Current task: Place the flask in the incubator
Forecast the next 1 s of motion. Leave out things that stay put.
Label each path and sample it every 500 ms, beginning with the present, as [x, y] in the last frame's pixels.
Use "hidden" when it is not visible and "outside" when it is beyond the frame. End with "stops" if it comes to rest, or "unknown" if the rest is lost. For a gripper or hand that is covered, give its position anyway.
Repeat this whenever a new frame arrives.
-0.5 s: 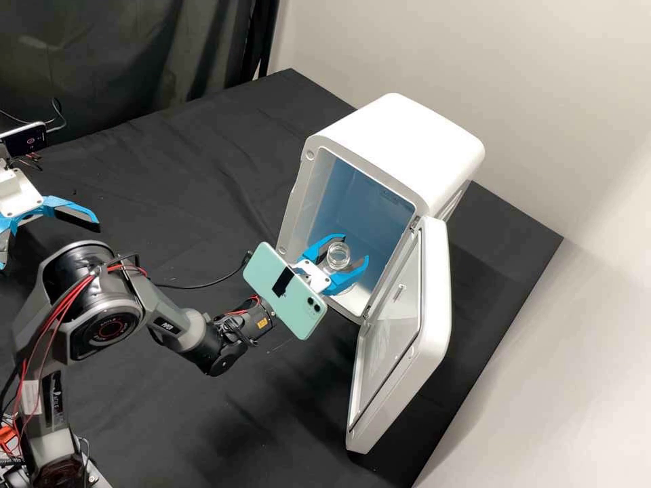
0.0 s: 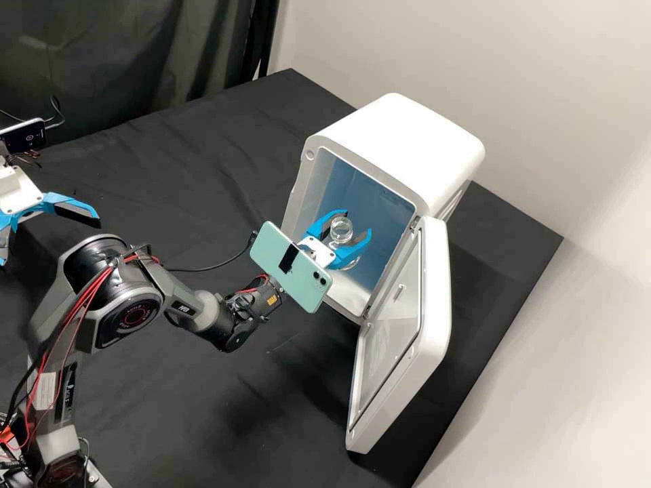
clear glass flask: [341, 247] [358, 233] [369, 234]
robot's right gripper: [351, 244] [370, 235] [380, 233]

